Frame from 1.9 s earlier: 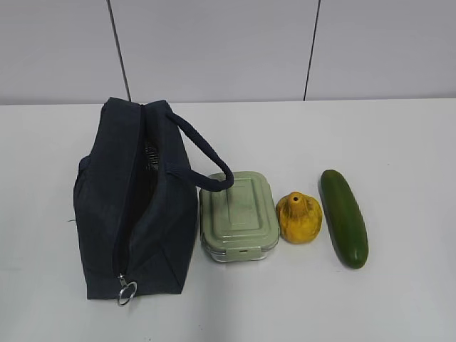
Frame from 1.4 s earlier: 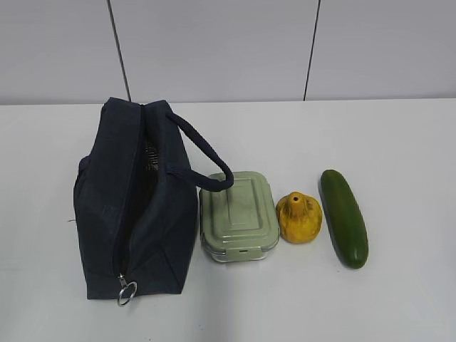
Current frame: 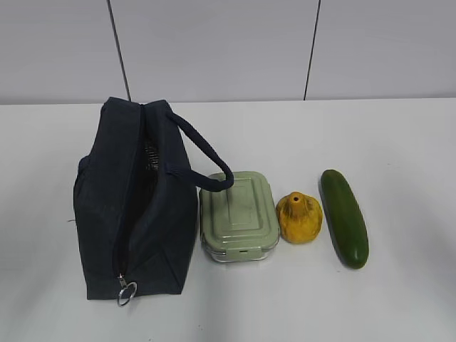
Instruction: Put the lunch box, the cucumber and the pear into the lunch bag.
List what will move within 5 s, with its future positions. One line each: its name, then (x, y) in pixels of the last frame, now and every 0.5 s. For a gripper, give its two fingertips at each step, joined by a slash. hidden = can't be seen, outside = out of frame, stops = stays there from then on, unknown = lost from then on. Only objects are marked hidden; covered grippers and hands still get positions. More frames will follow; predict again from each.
green cucumber: (344, 218) (344, 218) (344, 218) (344, 218) (344, 218) (344, 218) (345, 218) (348, 210) (358, 183) (343, 138) (311, 110)
robot's left gripper: outside outside outside/(0, 144) outside/(17, 156) outside/(17, 152) (4, 157)/(24, 158) (4, 155)/(24, 156) (17, 154)/(35, 156) (74, 174)/(89, 178) (82, 196)/(99, 198) (94, 205)/(94, 205)
robot's right gripper: outside (381, 190)/(426, 188) (362, 202)/(407, 198) (352, 211)/(396, 209) (343, 218)/(384, 215) (333, 219)/(372, 217) (333, 230)/(365, 228) (337, 229)/(362, 227) (351, 198)/(377, 194) (351, 158)/(378, 154) (292, 105)/(315, 107)

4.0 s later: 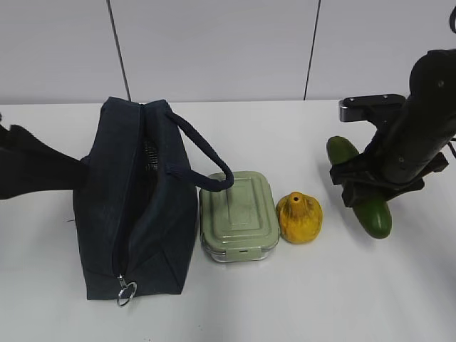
green-lidded lunch box: (239, 216) (239, 216) (239, 216) (240, 216) (240, 216) (244, 216) (251, 215) stops
green cucumber: (359, 187) (345, 141) (317, 109) (247, 119) (178, 129) (172, 155) (173, 168) (163, 166) (156, 186) (156, 193) (154, 195)
robot's left gripper: (68, 173)/(83, 176) (81, 194)/(98, 196) (94, 206)/(95, 206) (88, 195)/(88, 195) (88, 195)/(88, 195) (88, 191)/(88, 191) stops
robot's right gripper: (351, 200)/(376, 196) (352, 160)/(379, 156) (302, 110)/(326, 111) (147, 81)/(177, 88) (127, 126)/(155, 134) (160, 165)/(188, 169) (160, 202)/(188, 202) (136, 159)/(170, 158) (139, 167)/(178, 163) (121, 125)/(163, 119) (241, 132)/(276, 111)

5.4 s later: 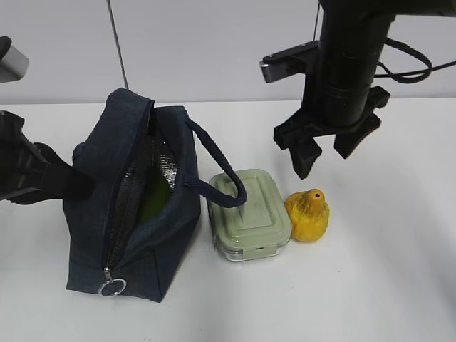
green cucumber: (152, 196) (152, 196) (152, 196) (152, 196) (152, 196) (152, 196) (150, 197) (148, 199) stops
yellow pear: (308, 216) (308, 216) (308, 216) (308, 216) (294, 183) (266, 115) (235, 126) (202, 168) (170, 210) (165, 211) (164, 210)
robot's right gripper: (298, 170)/(334, 153) (301, 195)/(331, 182) (300, 200)/(324, 190) (300, 199)/(322, 189) (305, 207)/(317, 202) (300, 125)/(310, 121) (181, 110)/(192, 107) (163, 157)/(173, 152) (152, 178)/(184, 161) (164, 126)/(200, 108) (248, 148)/(278, 149)

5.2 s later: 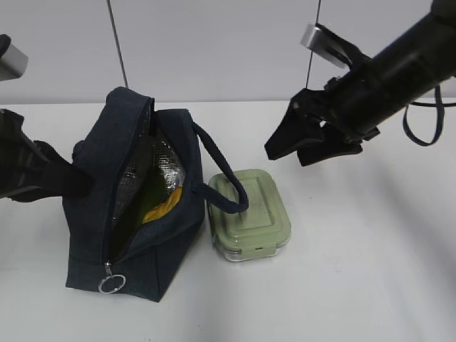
green-lidded lunch box: (249, 214) (249, 214) (249, 214) (249, 214) (248, 216) (247, 219) (260, 218) (286, 196) (286, 167) (278, 137) (214, 107)
robot's right gripper: (270, 153)/(296, 158) (289, 183)/(310, 192) (281, 182)/(300, 190) (264, 195)/(281, 202) (257, 204)/(275, 211) (262, 209)/(270, 212) (275, 206)/(284, 209) (303, 190)/(313, 192) (306, 167)/(316, 169) (304, 119)/(313, 122) (238, 90)/(251, 96)

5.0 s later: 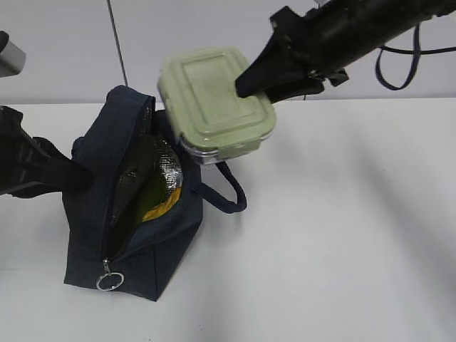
navy lunch bag: (133, 196) (139, 197) (144, 196) (142, 195) (141, 195) (138, 195) (136, 195) (136, 195) (136, 195) (150, 193) (167, 190)
green-lidded lunch box: (217, 104) (187, 136) (201, 148) (178, 161) (161, 176) (140, 189) (132, 194) (132, 194) (132, 194) (144, 193) (161, 190)
green cucumber: (145, 201) (148, 205) (151, 204) hidden hidden (160, 202) (160, 201) (160, 201) (160, 201) (174, 200) (192, 199)
yellow pear: (164, 210) (174, 214) (180, 215) hidden hidden (171, 216) (171, 216) (171, 216) (171, 216) hidden hidden
robot's left gripper: (88, 181)/(88, 181) (88, 181)/(88, 181) (88, 180)/(88, 180) (88, 181)/(88, 181) (88, 183)/(88, 183) (88, 183)/(88, 183) (87, 183)/(87, 183) (87, 184)/(87, 184) (87, 184)/(87, 184) (87, 191)/(88, 191) (107, 167)/(107, 167)
robot's right gripper: (247, 89)/(259, 95) (207, 120)/(224, 123) (220, 131)/(237, 133) (186, 158)/(205, 159) (176, 160)/(195, 161) (149, 147)/(180, 146) (149, 133)/(181, 130) (186, 127)/(217, 119) (190, 156)/(213, 150) (211, 155)/(212, 154) (236, 147)/(237, 146)

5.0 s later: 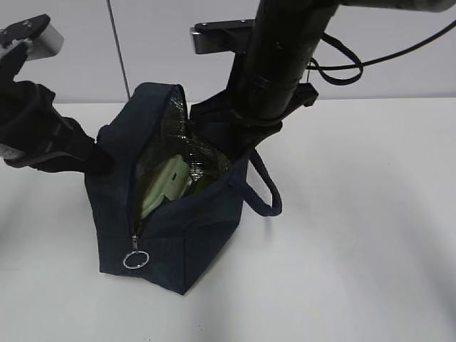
navy lunch bag: (169, 190) (179, 192) (185, 194) stops
green-lidded lunch box: (162, 190) (174, 193) (180, 195) stops
green cucumber: (194, 199) hidden (216, 199) stops
robot's left gripper: (109, 167)/(109, 167) (126, 180)/(126, 180) (120, 172)/(134, 175) (67, 140)/(84, 144) (6, 168)/(25, 175) outside outside outside outside stops
robot's right gripper: (239, 147)/(239, 147) (264, 154)/(265, 154) (240, 142)/(269, 136) (251, 104)/(285, 97) (283, 186)/(315, 170) (237, 274)/(266, 237) (192, 325)/(217, 282) (166, 327)/(191, 286) (155, 310)/(183, 276) (149, 315)/(176, 281) (145, 303)/(173, 273)

